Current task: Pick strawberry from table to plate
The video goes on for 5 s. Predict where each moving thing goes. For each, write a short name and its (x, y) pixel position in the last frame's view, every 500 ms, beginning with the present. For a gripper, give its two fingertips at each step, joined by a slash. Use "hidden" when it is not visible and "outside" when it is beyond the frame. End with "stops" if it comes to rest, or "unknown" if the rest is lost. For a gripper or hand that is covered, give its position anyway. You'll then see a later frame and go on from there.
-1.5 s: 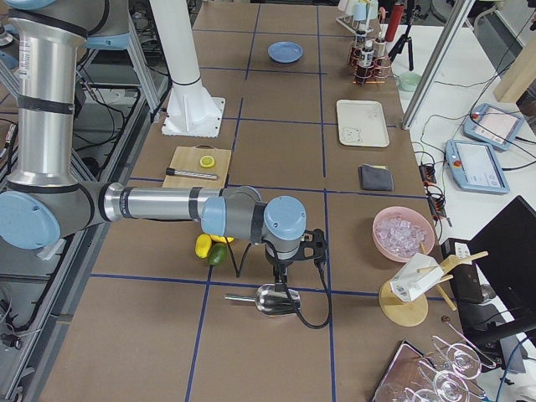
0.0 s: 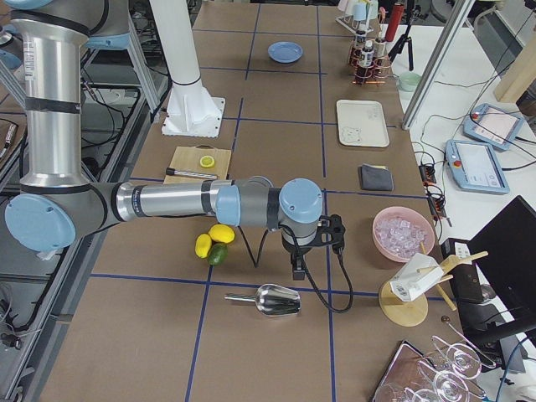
blue plate: (285, 52) (285, 52) (285, 52) (285, 52) (285, 52) (285, 52) (285, 52) (286, 53) (291, 55) (297, 58) (299, 66)
robot's left gripper: (303, 4)/(302, 10) (294, 18)/(295, 23) (290, 31)/(292, 36) (286, 40)/(287, 45) (285, 43)/(285, 47) (284, 45)/(284, 48) (284, 47)/(284, 48) (283, 46)/(283, 47) (278, 41)/(278, 41) (289, 39)/(289, 39) (295, 62)/(295, 62)
robot's right gripper: (297, 241)/(299, 271) (299, 238)/(301, 269) (299, 237)/(301, 268) (299, 235)/(300, 265) (299, 233)/(300, 264) (299, 232)/(301, 263) (299, 231)/(300, 261) (298, 230)/(300, 260) (300, 228)/(301, 259) (305, 220)/(307, 250) (311, 196)/(311, 224)

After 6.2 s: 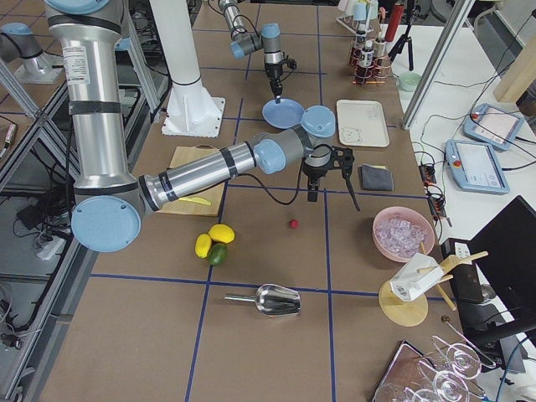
robot's left gripper: (275, 105)/(276, 105) (276, 101)/(278, 103) (282, 83)/(287, 88) (292, 74)/(297, 79) (294, 72)/(299, 77) (295, 71)/(300, 76) (295, 71)/(300, 76) (295, 71)/(300, 76) (297, 68)/(303, 73) (307, 54)/(310, 62) (316, 37)/(316, 46)
robot's right gripper: (314, 176)/(312, 200) (309, 180)/(308, 203) (299, 194)/(298, 216) (292, 208)/(293, 230) (296, 210)/(296, 230) (296, 212)/(297, 230) (294, 214)/(295, 230) (294, 219)/(294, 228) (298, 207)/(299, 214) (307, 157)/(307, 163) (295, 123)/(295, 129)

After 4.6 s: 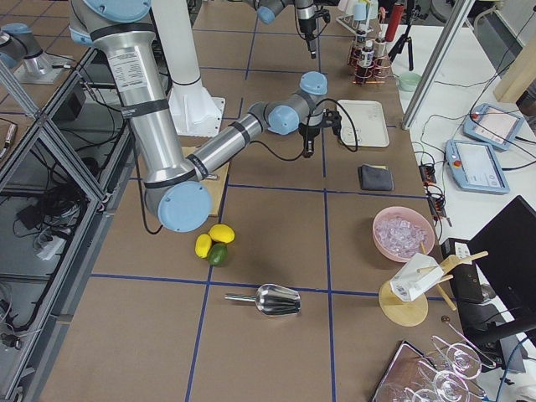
robot's left gripper: (308, 53)/(311, 61) (317, 34)/(317, 44) (321, 19)/(319, 29) (322, 16)/(320, 27) (321, 17)/(319, 27) (321, 17)/(320, 28) (321, 17)/(320, 28) (323, 15)/(320, 26) (322, 4)/(319, 13) outside/(315, 1) outside
robot's right gripper: (306, 151)/(307, 158) (294, 121)/(294, 126) (284, 118)/(284, 123) (281, 116)/(281, 120) (283, 115)/(284, 119) (282, 116)/(283, 121) (282, 109)/(283, 121) (295, 105)/(296, 119) (318, 132)/(323, 148) (320, 187)/(329, 208) (295, 232)/(301, 259)

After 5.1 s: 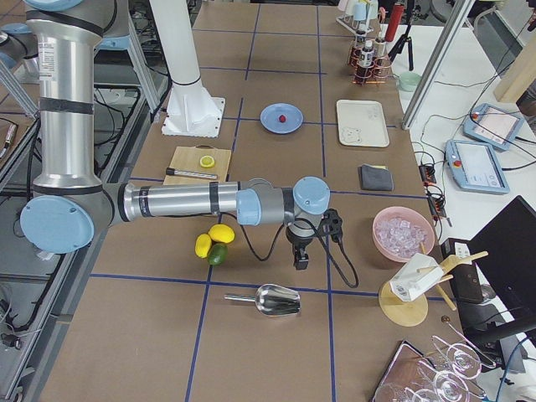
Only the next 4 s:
robot's right gripper: (293, 237)/(297, 264) (296, 241)/(299, 270) (291, 263)/(293, 295) stops

